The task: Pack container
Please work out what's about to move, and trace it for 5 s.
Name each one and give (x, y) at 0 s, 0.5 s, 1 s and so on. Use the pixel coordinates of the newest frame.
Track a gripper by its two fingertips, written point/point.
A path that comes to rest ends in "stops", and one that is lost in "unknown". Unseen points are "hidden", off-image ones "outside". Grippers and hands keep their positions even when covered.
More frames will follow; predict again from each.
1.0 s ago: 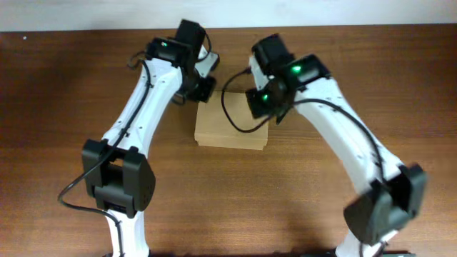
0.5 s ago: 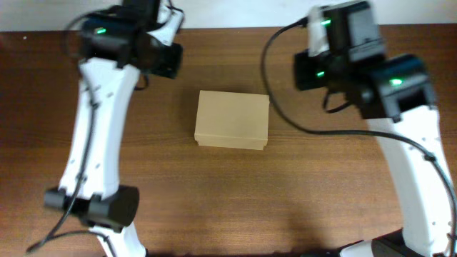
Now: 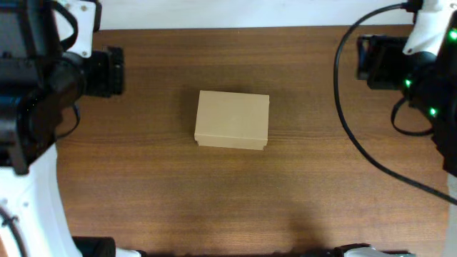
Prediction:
robot's left gripper: (75, 54)/(127, 60) (75, 72)/(130, 79) (75, 73)/(130, 79) (75, 73)/(130, 79) (75, 73)/(130, 79) (75, 73)/(130, 80) (75, 73)/(130, 80) (75, 73)/(130, 80) (75, 73)/(130, 80) (75, 73)/(130, 80) (78, 84)/(132, 90)
robot's right gripper: (354, 40)/(401, 41) (346, 55)/(399, 56) (346, 55)/(399, 56) (353, 60)/(407, 61) (385, 103)/(444, 106) (353, 156)/(398, 162) (335, 173)/(373, 178) (332, 166)/(369, 172) stops

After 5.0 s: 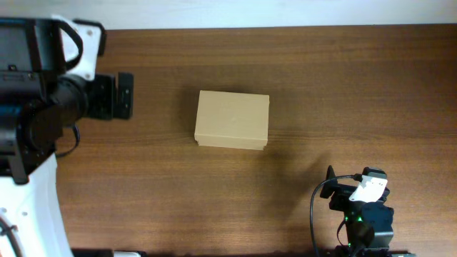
robot's left gripper: (78, 84)/(132, 90) (79, 120)/(132, 125) (85, 131)/(136, 132) (101, 146)/(147, 146) (105, 150)/(149, 150) (116, 159)/(156, 160) stops

